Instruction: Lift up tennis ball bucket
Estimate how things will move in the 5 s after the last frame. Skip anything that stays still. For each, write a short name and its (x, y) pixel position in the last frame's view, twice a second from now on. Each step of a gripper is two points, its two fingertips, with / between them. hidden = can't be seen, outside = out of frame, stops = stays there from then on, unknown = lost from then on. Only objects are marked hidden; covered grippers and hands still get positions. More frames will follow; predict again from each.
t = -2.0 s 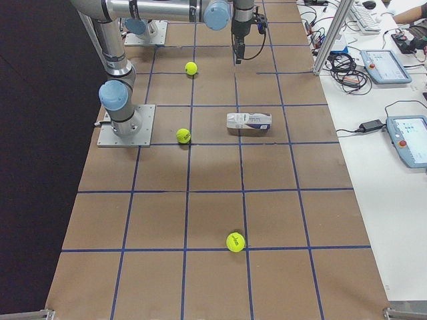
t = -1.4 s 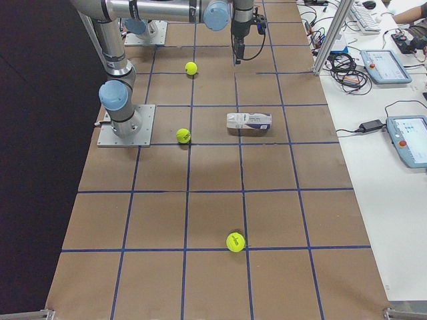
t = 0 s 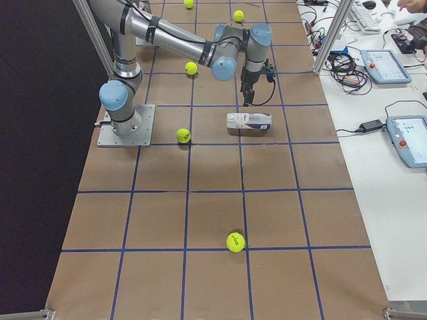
clear tennis ball can: (249, 121) (249, 121) (249, 121) (249, 121) (251, 111) (255, 92) (260, 73) (260, 67) (258, 66) (257, 70) (258, 71)
robot's right gripper: (243, 92)/(246, 106) (245, 103)/(247, 117) (247, 109)/(248, 122) (248, 114)/(248, 127) (249, 117)/(250, 125) (254, 103)/(260, 111) (256, 70)/(267, 72) (254, 62)/(265, 60) (251, 67)/(262, 64) (249, 72)/(261, 69) (249, 70)/(265, 66)

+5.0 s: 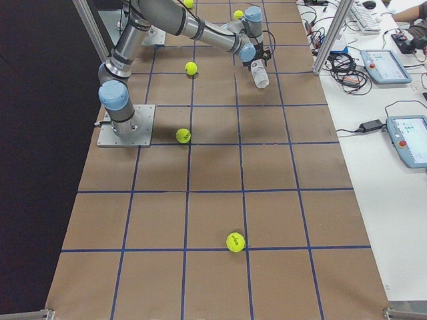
robot's left gripper: outside outside outside/(234, 2) (240, 18)/(245, 20) (244, 31)/(249, 33) (245, 37)/(250, 37) (246, 41)/(251, 40) (246, 45)/(251, 44) (248, 53)/(253, 52) (252, 57)/(255, 56) (252, 59)/(254, 59)
robot's right gripper: (249, 70)/(265, 66) (254, 63)/(270, 60) (263, 57)/(280, 60) (254, 58)/(266, 68) (245, 57)/(251, 70) (246, 53)/(247, 67) (243, 49)/(244, 61) stops

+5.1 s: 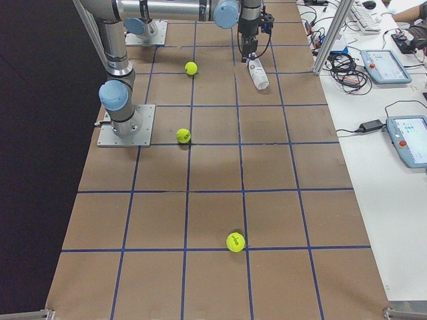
clear tennis ball can: (258, 73) (259, 61) (260, 49) (259, 40) (258, 34) (257, 38) stops
robot's left gripper: (252, 60)/(253, 59) (255, 50)/(256, 50) (257, 34)/(258, 33) (258, 18)/(258, 18) (255, 28)/(255, 29) (253, 29)/(253, 33) (251, 7)/(250, 16) outside outside stops

